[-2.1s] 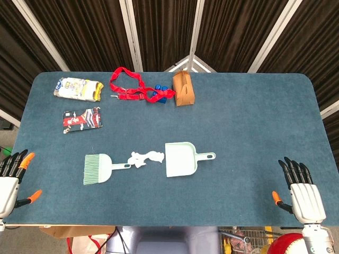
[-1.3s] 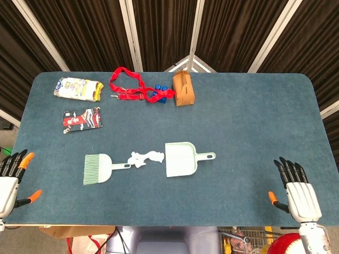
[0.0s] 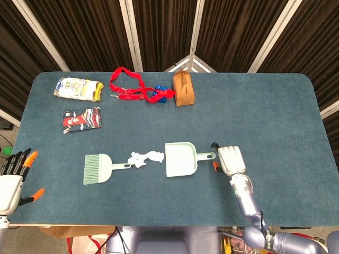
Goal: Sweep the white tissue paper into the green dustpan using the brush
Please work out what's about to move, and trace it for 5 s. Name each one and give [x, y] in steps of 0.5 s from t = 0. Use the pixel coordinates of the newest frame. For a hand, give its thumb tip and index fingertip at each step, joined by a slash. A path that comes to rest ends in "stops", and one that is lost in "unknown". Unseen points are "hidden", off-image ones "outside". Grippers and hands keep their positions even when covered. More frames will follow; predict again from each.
green hand brush: [103, 168] [103, 168] [103, 168] [103, 168] [103, 168] [103, 168] [103, 168] [106, 167] [119, 160] [132, 158] [145, 158]
left robot hand: [43, 189]/[37, 152] [44, 189]/[38, 152] [48, 190]/[42, 152] [62, 173]/[65, 143] [97, 165]/[101, 149] [110, 169]/[112, 156] [113, 173]/[115, 159] [117, 172]/[120, 160] [128, 165]/[130, 155] [141, 162]/[143, 152] [154, 163]/[156, 153]
right robot hand: [215, 162]/[212, 146] [209, 161]/[208, 149] [209, 159]/[208, 149] [210, 161]/[209, 151] [212, 161]/[211, 151] [214, 161]/[212, 151] [215, 161]/[214, 152] [214, 161]/[213, 152] [214, 161]/[213, 151] [213, 159]/[211, 149] [209, 161]/[207, 151]

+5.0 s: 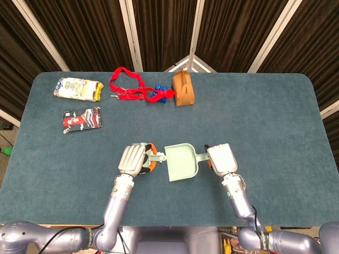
green hand brush: [145, 158] [155, 157] [156, 150] [133, 156] [146, 161] [174, 161] [170, 149] [147, 137] [123, 134] [107, 140] [103, 145]
crumpled white tissue: hidden hidden [150, 170] [150, 170] [157, 171] [182, 171] [185, 171] stops
elongated white tissue: [156, 157] hidden [154, 157] [154, 157] [160, 157] [182, 157] [184, 156] [181, 155] stops
left robot hand: [154, 163]/[156, 153] [163, 162]/[165, 152] [160, 157]/[164, 146] [139, 159]/[141, 150] [151, 165]/[153, 156] [178, 167]/[180, 157] [172, 155]/[174, 146] [149, 144]/[150, 134] [124, 142]/[126, 131] [107, 145]/[111, 134] [97, 144]/[101, 120]
right robot hand: [209, 161]/[207, 151] [210, 161]/[207, 150] [211, 162]/[208, 150] [208, 164]/[205, 152] [209, 165]/[206, 153] [210, 165]/[208, 152] [210, 166]/[207, 152] [210, 167]/[206, 151] [212, 168]/[204, 141] [217, 169]/[209, 140] [219, 168]/[211, 140]

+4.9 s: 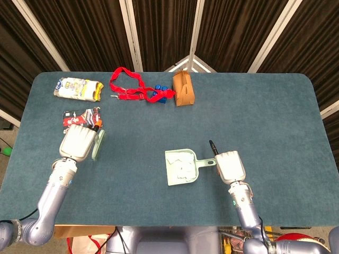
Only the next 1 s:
green hand brush: [99, 144] [120, 148] [120, 148]
left robot hand: [97, 143]/[100, 122] [95, 150]/[103, 113] [77, 179]/[81, 140]
right robot hand: [218, 169]/[210, 141] [220, 167]/[213, 139] [238, 171]/[235, 143]

